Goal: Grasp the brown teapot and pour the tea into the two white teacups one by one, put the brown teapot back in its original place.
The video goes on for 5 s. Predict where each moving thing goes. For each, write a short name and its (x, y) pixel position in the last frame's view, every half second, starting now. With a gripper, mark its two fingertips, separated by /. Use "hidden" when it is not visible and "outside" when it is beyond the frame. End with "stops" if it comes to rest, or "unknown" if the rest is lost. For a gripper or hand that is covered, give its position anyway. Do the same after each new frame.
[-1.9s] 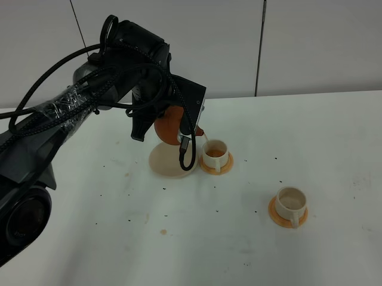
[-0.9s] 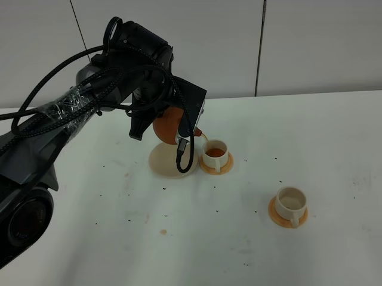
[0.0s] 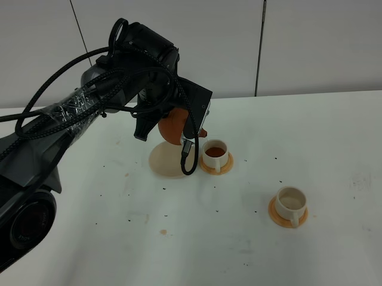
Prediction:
brown teapot: (177, 126) (177, 126) (177, 126) (176, 125) (175, 125) (178, 127) (181, 131) (188, 140) (204, 137) (247, 139) (268, 158)
black robot gripper: (154, 122)/(156, 118) (154, 122)/(156, 118) (154, 122)/(156, 118) (152, 121)/(154, 117) (152, 121)/(154, 117) (154, 124)/(156, 120) (158, 130)/(159, 126) (165, 142)/(165, 137) (180, 143)/(179, 138) (219, 145)/(218, 140) (240, 163)/(239, 158)

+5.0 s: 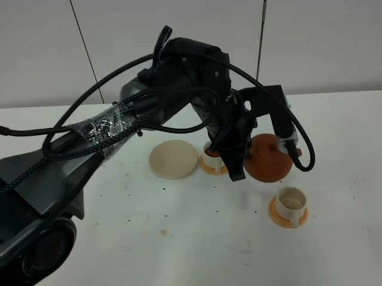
brown teapot: (267, 157) (272, 166) (268, 170) (268, 170) (268, 170) (268, 170) (269, 177) (264, 181) (254, 174) (253, 167) (258, 167)
black robot gripper: (239, 163)/(239, 157) (244, 171)/(243, 165) (240, 173)/(239, 167) (240, 173)/(239, 167) (240, 173)/(239, 167) (240, 173)/(239, 167) (242, 179)/(241, 173) (237, 182)/(237, 177) (227, 175)/(227, 170) (227, 166)/(228, 160) (231, 164)/(232, 158)

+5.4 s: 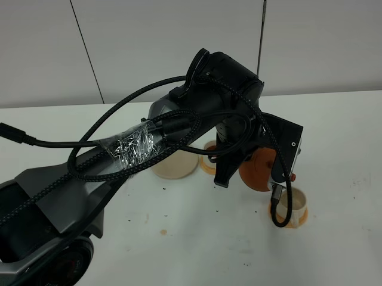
brown teapot: (261, 167) (256, 168) (258, 168) (261, 168) (262, 166) (262, 164) (262, 164) (261, 165) (261, 164) (261, 161) (264, 159)
black robot gripper: (234, 163)/(236, 157) (229, 160)/(231, 155) (230, 159)/(233, 154) (234, 159)/(237, 154) (235, 156)/(238, 152) (235, 154)/(238, 150) (235, 153)/(238, 149) (235, 154)/(238, 149) (234, 153)/(237, 149) (236, 148)/(239, 144) (239, 145)/(242, 141)

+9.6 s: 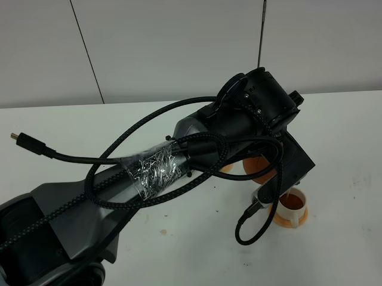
brown teapot: (264, 163) (264, 163) (266, 161) (266, 161) (266, 165) (268, 170) (271, 173) (275, 176) (276, 177) (276, 176) (275, 172)
black robot gripper: (240, 147)/(244, 142) (240, 147)/(244, 142) (241, 146)/(245, 141) (242, 146)/(246, 141) (241, 152)/(244, 148) (241, 162)/(243, 158) (243, 171)/(244, 166) (246, 179)/(245, 174) (247, 182)/(246, 176) (247, 181)/(246, 176) (246, 177)/(245, 172)

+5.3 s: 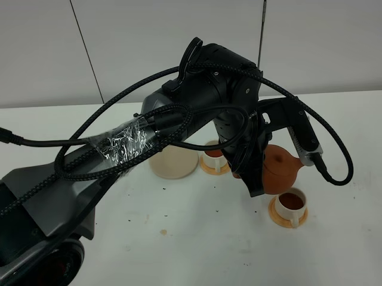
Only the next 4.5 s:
brown teapot: (275, 169) (262, 162) (232, 153) (205, 140) (184, 133) (183, 141) (178, 145) (173, 144) (171, 146) (171, 151)
black robot gripper: (245, 175)/(245, 170) (234, 169)/(233, 163) (206, 160)/(205, 155) (181, 149)/(179, 144) (161, 142)/(159, 138) (162, 149)/(159, 145) (157, 153)/(155, 148) (152, 152)/(149, 147) (151, 154)/(148, 150) (151, 160)/(149, 156)

